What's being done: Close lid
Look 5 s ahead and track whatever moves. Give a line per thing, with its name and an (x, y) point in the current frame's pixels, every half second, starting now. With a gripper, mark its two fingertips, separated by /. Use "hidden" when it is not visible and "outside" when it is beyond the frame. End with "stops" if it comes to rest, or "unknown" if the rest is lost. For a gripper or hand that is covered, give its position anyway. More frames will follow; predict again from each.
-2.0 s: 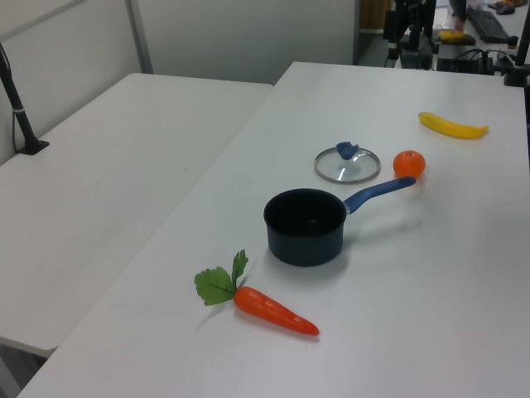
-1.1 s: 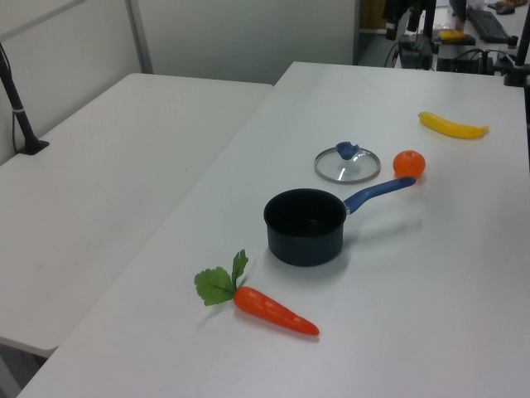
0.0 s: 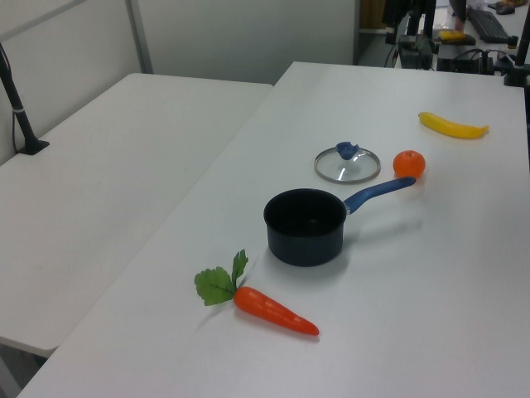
gripper: (411, 35)/(391, 44) (413, 34)/(393, 42) (412, 36)/(392, 45) (411, 39)/(391, 47) (391, 68)/(372, 76) (362, 100)/(342, 109) (353, 120)/(334, 131) (359, 132)/(339, 144) (359, 137)/(340, 148) (357, 142)/(340, 153) (356, 146)/(341, 155)

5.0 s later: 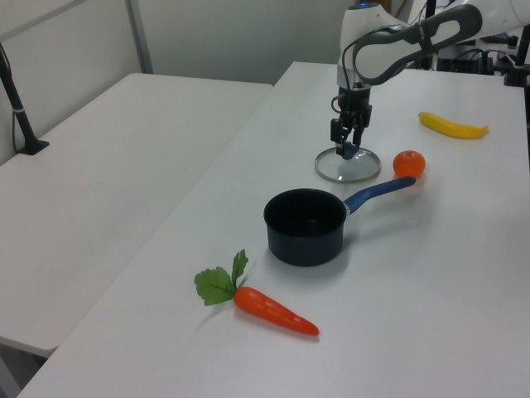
glass lid with blue knob: (348, 163) (347, 164) (346, 163) (349, 144) (352, 135) (329, 156) (315, 182) (310, 199) (306, 208) (305, 211) (305, 214)
gripper: (356, 145)/(341, 154) (354, 152)/(342, 160) (354, 152)/(342, 159) (355, 133)/(341, 140) (362, 119)/(348, 126) (339, 137)/(324, 146) (322, 170)/(307, 181) (318, 181)/(304, 193) (312, 192)/(298, 205) (312, 194)/(297, 206) (315, 197)/(296, 212)

